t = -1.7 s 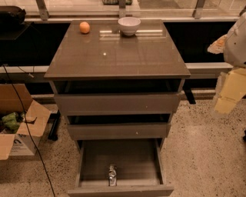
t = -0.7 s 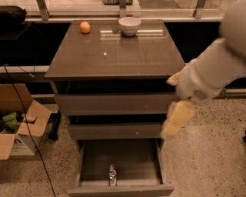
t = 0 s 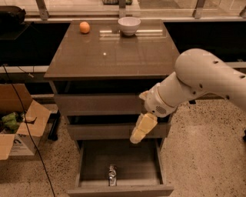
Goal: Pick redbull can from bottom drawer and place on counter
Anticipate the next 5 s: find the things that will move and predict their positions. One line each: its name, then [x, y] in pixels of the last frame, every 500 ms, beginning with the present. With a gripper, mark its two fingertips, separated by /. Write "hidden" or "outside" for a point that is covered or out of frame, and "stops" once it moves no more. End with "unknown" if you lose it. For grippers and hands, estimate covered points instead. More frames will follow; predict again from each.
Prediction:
white gripper with yellow fingers: [133, 141]/[140, 96] [127, 147]/[133, 103] [124, 158]/[129, 117] [121, 173]/[126, 134] [122, 181]/[127, 148] [124, 185]/[128, 157] [121, 184]/[129, 159] [117, 181]/[128, 161] [114, 177]/[127, 162] [110, 174]/[124, 161] [105, 171]/[121, 160]

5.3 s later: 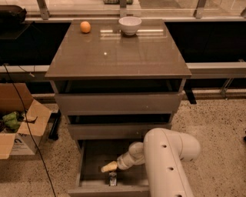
crumpled silver Red Bull can: [113, 175] [113, 175] [110, 175] [108, 176] [109, 175] [111, 172] [112, 167] [124, 143] [136, 120] [133, 102] [130, 85]
white gripper with yellow fingers: [102, 170]/[118, 160] [105, 172]/[117, 164] [105, 173]/[115, 167] [103, 174]/[112, 170] [104, 173]/[113, 170] [106, 171]/[113, 165] [106, 168]/[111, 159] [120, 149]/[123, 135] [133, 130]/[135, 112] [130, 113]/[132, 94] [127, 95]/[128, 76]

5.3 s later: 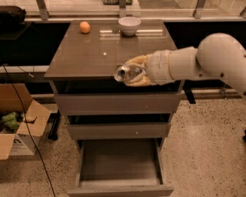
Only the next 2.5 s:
crumpled silver Red Bull can: [128, 73] [120, 67] [113, 61] [107, 56] [106, 55] [105, 54]
white gripper with yellow fingers: [125, 83]/[126, 63] [119, 77]/[117, 59] [112, 71]/[108, 54] [107, 65]/[102, 50] [106, 63]/[101, 47] [106, 62]/[100, 45]

